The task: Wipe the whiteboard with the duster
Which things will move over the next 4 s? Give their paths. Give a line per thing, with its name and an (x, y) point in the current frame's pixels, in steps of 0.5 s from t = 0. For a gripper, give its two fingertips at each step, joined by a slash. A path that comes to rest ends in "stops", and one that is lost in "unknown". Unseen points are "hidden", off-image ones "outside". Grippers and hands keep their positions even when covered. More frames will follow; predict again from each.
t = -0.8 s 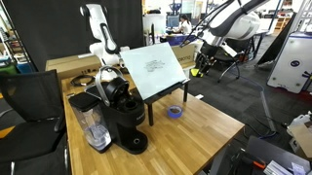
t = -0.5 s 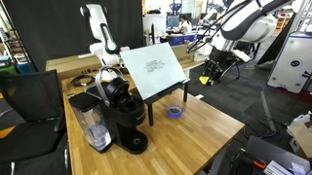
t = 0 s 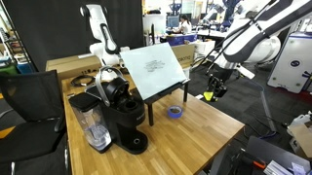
yellow duster: (209, 97) (207, 106) (206, 110) (207, 113) (207, 117) (206, 117) (205, 115) (206, 121) (207, 132)
gripper: (208, 95)/(212, 100) (207, 104)/(210, 111) (207, 108)/(209, 115) (207, 110)/(209, 117) (208, 115)/(210, 121) (206, 111)/(208, 121) (205, 108)/(208, 119) (207, 112)/(210, 123) (208, 116)/(211, 127)

